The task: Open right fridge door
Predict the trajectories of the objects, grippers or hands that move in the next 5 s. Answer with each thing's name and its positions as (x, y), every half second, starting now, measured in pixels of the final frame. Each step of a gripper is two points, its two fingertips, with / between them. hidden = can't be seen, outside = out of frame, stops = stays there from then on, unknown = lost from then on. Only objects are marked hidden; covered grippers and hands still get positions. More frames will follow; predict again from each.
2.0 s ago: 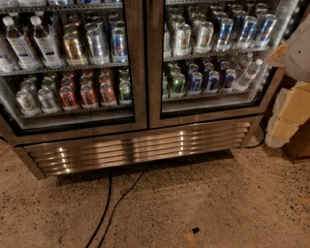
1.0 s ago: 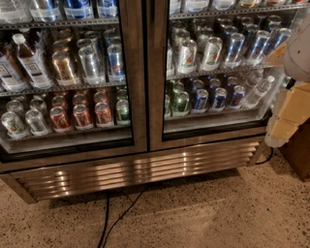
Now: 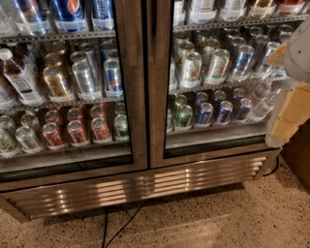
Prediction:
robot gripper: (265, 61)/(273, 144) (281, 61)/(289, 142) (290, 65)/(308, 140) (259, 25)/(285, 113) (264, 0)/(270, 82) (254, 2)/(267, 76) (238, 7)/(259, 75) (225, 23)/(245, 79) (211, 38)/(231, 84) (205, 37)/(226, 83) (192, 34)/(213, 80)

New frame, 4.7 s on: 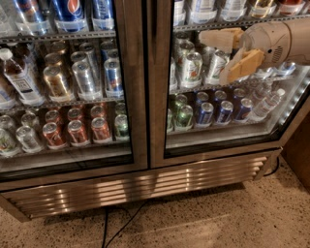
robot gripper: (201, 37)/(222, 82) (188, 33)/(209, 79) (179, 30)/(200, 75) (174, 28)/(196, 73) (174, 29)/(197, 73) (173, 27)/(199, 75) (166, 28)/(193, 74) (157, 30)/(184, 72) (153, 31)/(180, 72) (151, 31)/(178, 73) (148, 30)/(175, 72)

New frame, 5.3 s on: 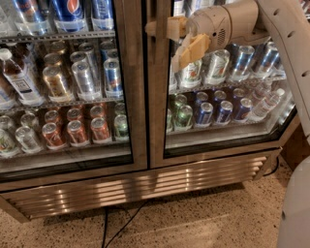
robot gripper: (147, 29)/(173, 71) (146, 29)/(167, 66) (146, 29)/(151, 53) (146, 30)/(149, 45) (146, 30)/(149, 43) (146, 29)/(149, 44) (154, 25)/(151, 42) (152, 26)/(150, 43) (152, 26)/(150, 44) (155, 35)/(155, 39) (155, 35)/(155, 39)

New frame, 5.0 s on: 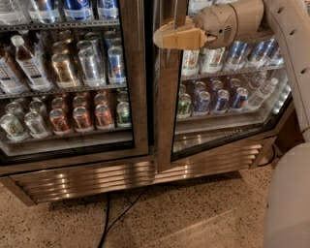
robot gripper: (155, 35)/(155, 39) (153, 37)/(157, 46) (151, 37)/(159, 50) (152, 34)/(167, 57) (152, 29)/(177, 64) (154, 29)/(178, 66) (155, 29)/(179, 67) (155, 28)/(178, 67) (153, 28)/(176, 66) (154, 27)/(176, 64) (154, 26)/(175, 63)

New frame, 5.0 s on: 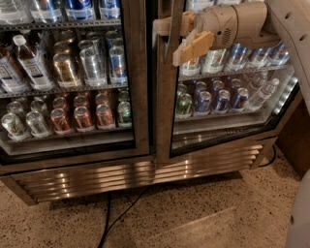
robot gripper: (154, 26)/(175, 63) (154, 27)/(170, 59) (154, 30)/(158, 47) (154, 29)/(161, 51) (154, 29)/(162, 52) (155, 27)/(162, 51) (157, 26)/(163, 50) (158, 26)/(163, 49) (158, 27)/(162, 47) (158, 27)/(161, 46) (184, 27)/(184, 47)

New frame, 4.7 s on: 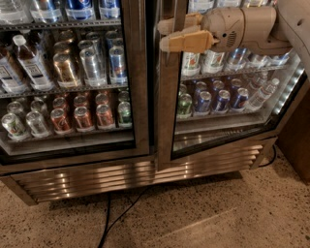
robot gripper: (158, 27)/(160, 45) (197, 27)/(196, 47) (235, 26)/(231, 50) (260, 26)/(254, 51) (263, 39)/(257, 77) (265, 60)/(264, 113) (261, 81)/(273, 144) (257, 102)/(283, 175) (246, 123)/(276, 211) (237, 173)/(258, 239) (232, 192)/(248, 246)

